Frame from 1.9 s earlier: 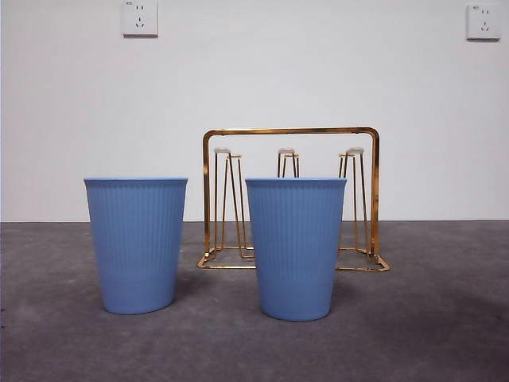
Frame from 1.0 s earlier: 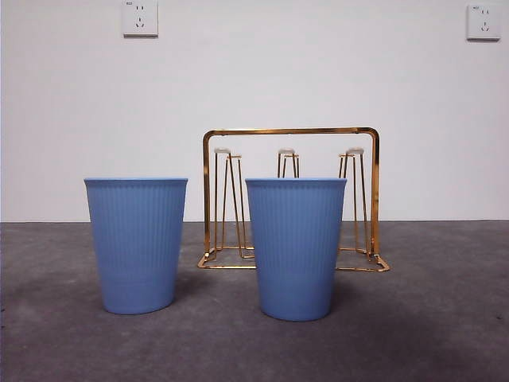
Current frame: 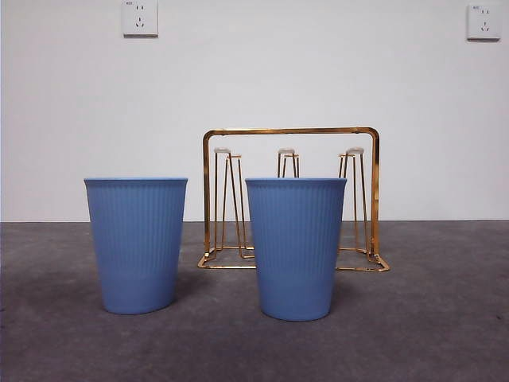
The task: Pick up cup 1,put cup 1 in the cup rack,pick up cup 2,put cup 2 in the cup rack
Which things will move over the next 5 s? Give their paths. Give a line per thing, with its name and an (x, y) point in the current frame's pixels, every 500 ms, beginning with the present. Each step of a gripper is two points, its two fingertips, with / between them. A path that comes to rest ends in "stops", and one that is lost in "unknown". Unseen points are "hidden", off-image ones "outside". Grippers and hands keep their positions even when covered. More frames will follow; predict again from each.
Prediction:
blue ribbed cup: (296, 245) (296, 245) (296, 245) (297, 243) (303, 136) hidden hidden hidden hidden hidden hidden
right black gripper: outside outside (311, 144)/(385, 173) (322, 198)/(349, 208) (344, 115)/(353, 117) outside outside outside outside outside outside

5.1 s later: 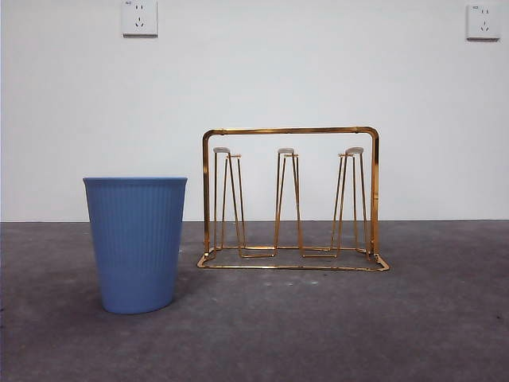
blue ribbed cup: hidden hidden hidden (352, 33) (355, 104) (357, 148) (354, 184) (358, 194) (362, 198) (360, 194) (356, 193)
left black gripper: outside outside outside outside (326, 89)/(379, 82) (328, 131)/(381, 126) (326, 168)/(378, 165) (329, 185)/(385, 181) (327, 198)/(395, 194) (328, 208)/(401, 203) (332, 193)/(422, 178)

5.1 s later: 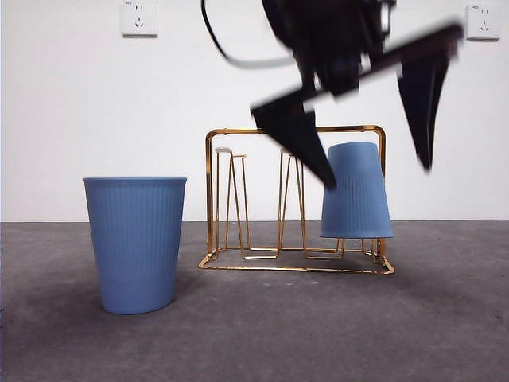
blue ribbed cup: (136, 241) (136, 241) (136, 241) (136, 241) (195, 139) (280, 2) hidden hidden hidden hidden hidden
right black gripper: outside outside (168, 76)/(225, 121) (150, 193)/(196, 213) (183, 212)/(190, 215) outside outside outside outside outside outside

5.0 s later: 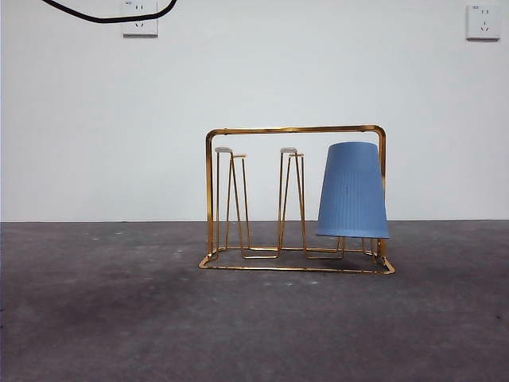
blue ribbed cup: hidden hidden hidden (206, 28) (189, 50) (204, 92) (211, 150) (216, 192) stops
left black gripper: outside outside outside (173, 29)/(216, 0) (163, 41)/(214, 19) (183, 80)/(233, 71) (192, 136)/(242, 133) (194, 183)/(247, 184) (181, 220)/(243, 219) (151, 248)/(224, 240) outside

